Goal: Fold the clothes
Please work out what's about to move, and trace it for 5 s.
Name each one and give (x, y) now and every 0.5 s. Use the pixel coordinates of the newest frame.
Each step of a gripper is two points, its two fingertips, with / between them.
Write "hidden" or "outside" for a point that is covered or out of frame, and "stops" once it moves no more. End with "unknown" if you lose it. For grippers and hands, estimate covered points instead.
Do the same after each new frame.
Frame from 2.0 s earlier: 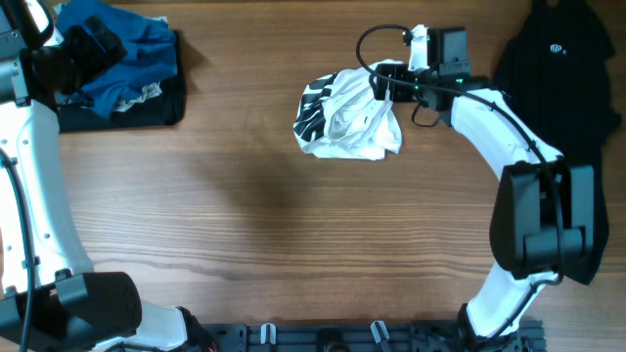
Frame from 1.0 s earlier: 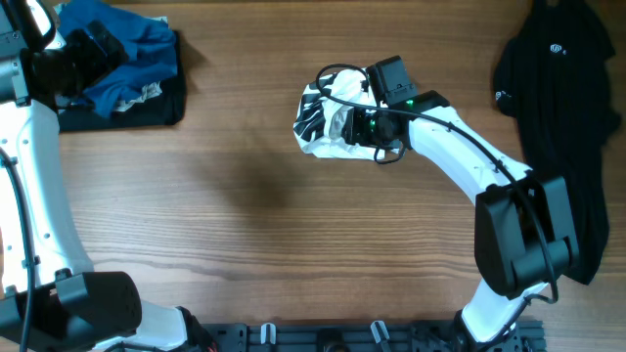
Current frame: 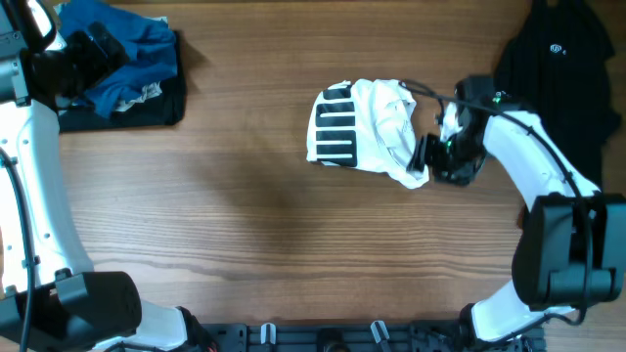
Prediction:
white shirt with black print: (366, 128) (366, 128) (369, 125) (369, 125) (328, 119) (287, 113) (261, 109) (238, 107) (229, 111) stops
robot's left gripper: (77, 80)/(120, 47) (108, 87)/(150, 58) (117, 85)/(160, 59) (123, 84)/(168, 60) (348, 113)/(385, 131) (255, 110)/(292, 130) (286, 85)/(331, 93) (244, 111)/(284, 105) (242, 113)/(284, 116) (229, 107)/(270, 112) (239, 117)/(240, 117)
robot's right gripper: (410, 164)/(435, 173) (388, 103)/(402, 106) (390, 65)/(406, 69) (410, 63)/(450, 75) (451, 68)/(490, 88) (447, 72)/(486, 91) (446, 70)/(484, 89) (445, 70)/(483, 89) (438, 66)/(476, 83) stops

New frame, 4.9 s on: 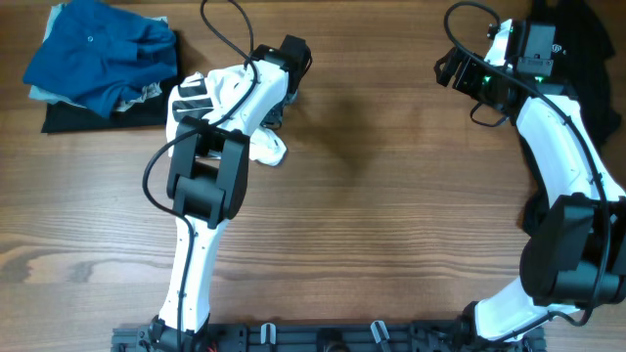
white shirt with black print: (228, 112) hidden hidden hidden (99, 66) stops
robot's left gripper: (234, 115)/(247, 117) (227, 70)/(229, 70) outside (51, 14)/(53, 15) (152, 26)/(192, 30) (73, 7)/outside (95, 23)/(141, 15) outside stops
robot's right gripper: (437, 66)/(475, 83) (437, 65)/(475, 83) (436, 69)/(473, 86) (432, 73)/(470, 90) (431, 73)/(469, 90) (431, 73)/(469, 90) (433, 71)/(474, 83) (484, 52)/(550, 45) (461, 121)/(524, 109) (430, 183)/(482, 172) (425, 187)/(476, 173)

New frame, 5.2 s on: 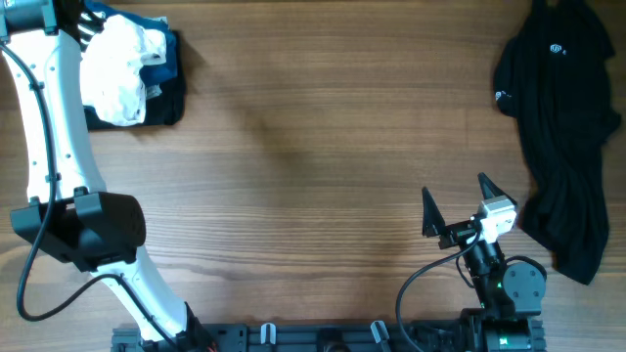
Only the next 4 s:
robot's left gripper: outside outside (114, 126)/(178, 123) (115, 176)/(178, 171) (134, 182)/(189, 177) (145, 191)/(195, 184) stops

